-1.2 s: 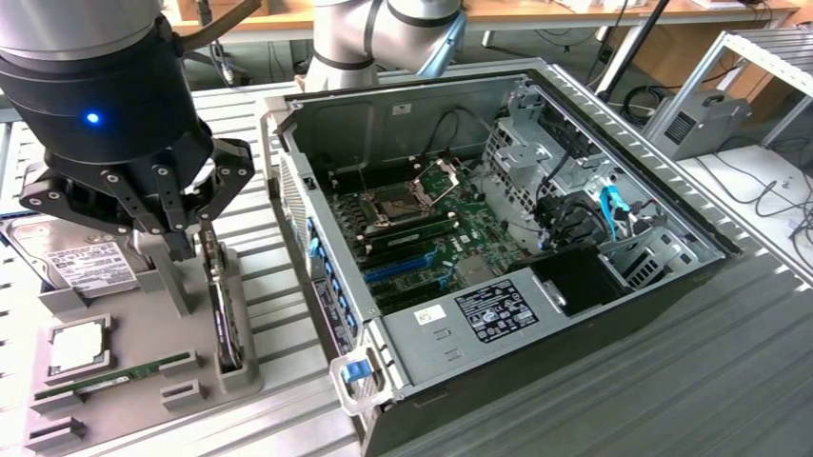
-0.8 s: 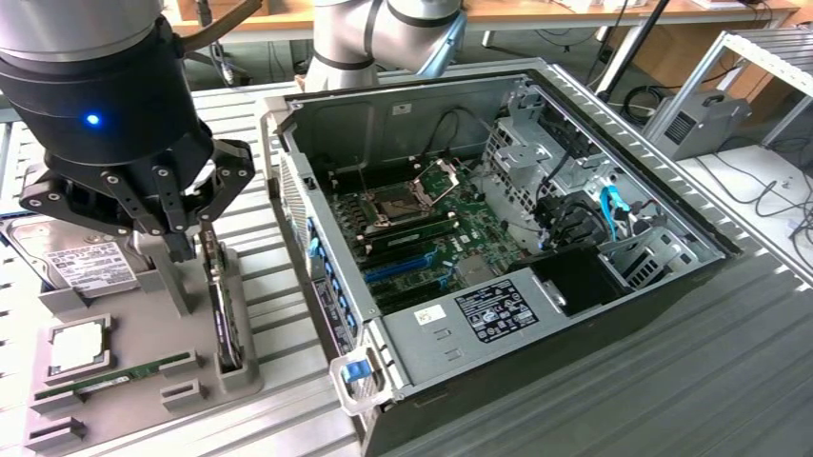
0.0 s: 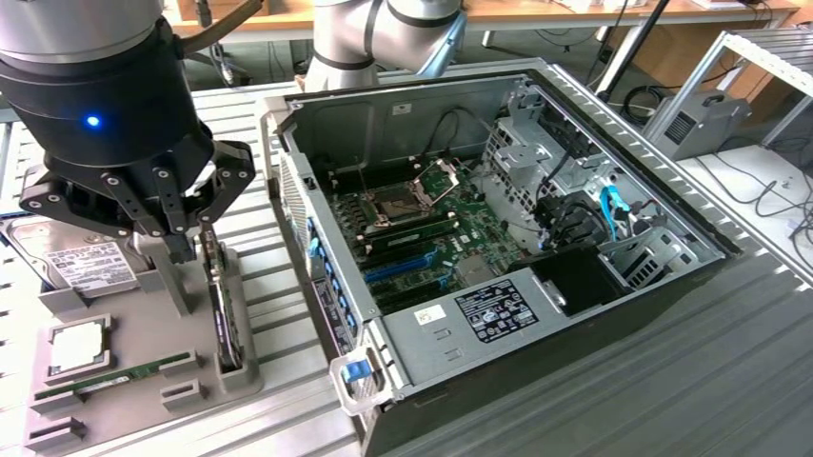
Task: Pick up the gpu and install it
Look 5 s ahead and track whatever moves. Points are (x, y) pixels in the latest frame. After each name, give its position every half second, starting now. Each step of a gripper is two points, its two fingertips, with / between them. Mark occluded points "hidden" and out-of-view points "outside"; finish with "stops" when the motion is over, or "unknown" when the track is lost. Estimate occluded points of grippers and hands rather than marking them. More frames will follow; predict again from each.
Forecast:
gripper: (187, 253)/(186, 253) (187, 253)/(186, 253) (192, 252)/(191, 252) (197, 250)/(197, 250) (204, 248)/(203, 249) (210, 246)/(209, 247) (217, 244)/(216, 244) (223, 242)/(222, 242) stops

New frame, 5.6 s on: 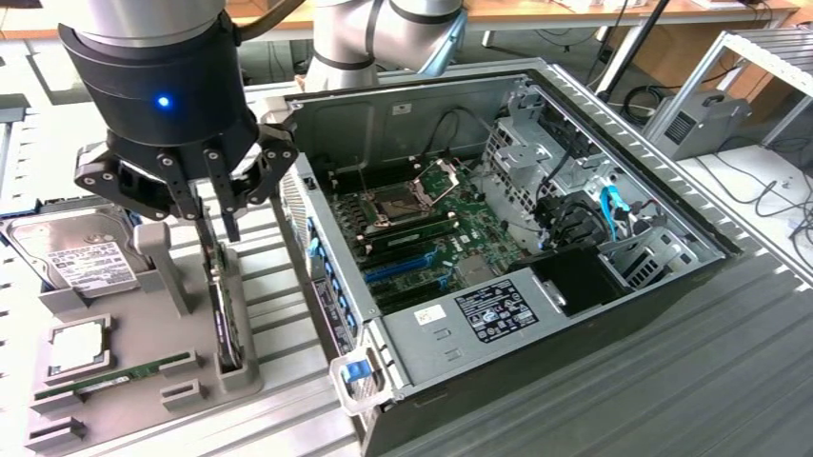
gripper: (225, 235)/(221, 236) (236, 232)/(209, 237) (239, 229)/(204, 236) (248, 224)/(193, 234) stops

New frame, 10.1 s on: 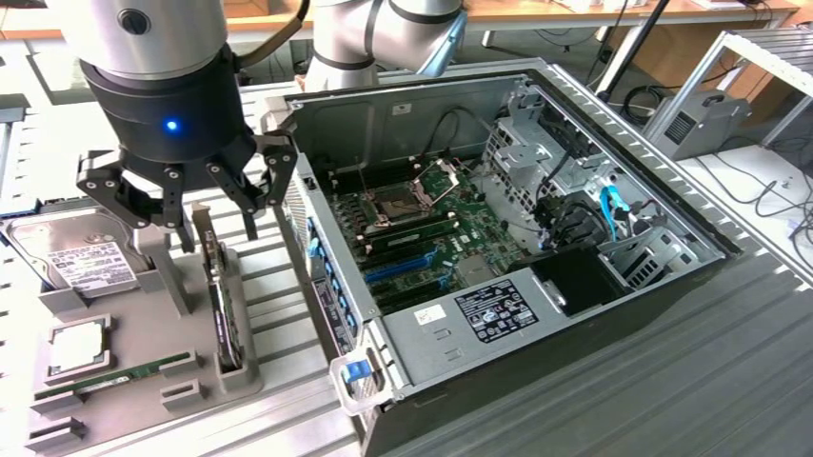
gripper: (250, 233)/(194, 243) (250, 234)/(194, 244) (250, 234)/(195, 245) (251, 235)/(195, 246) (251, 237)/(196, 248) (251, 238)/(196, 249) (250, 253)/(198, 264) (250, 255)/(198, 266) (250, 256)/(197, 267) (237, 263)/(186, 274) (236, 270)/(186, 281)

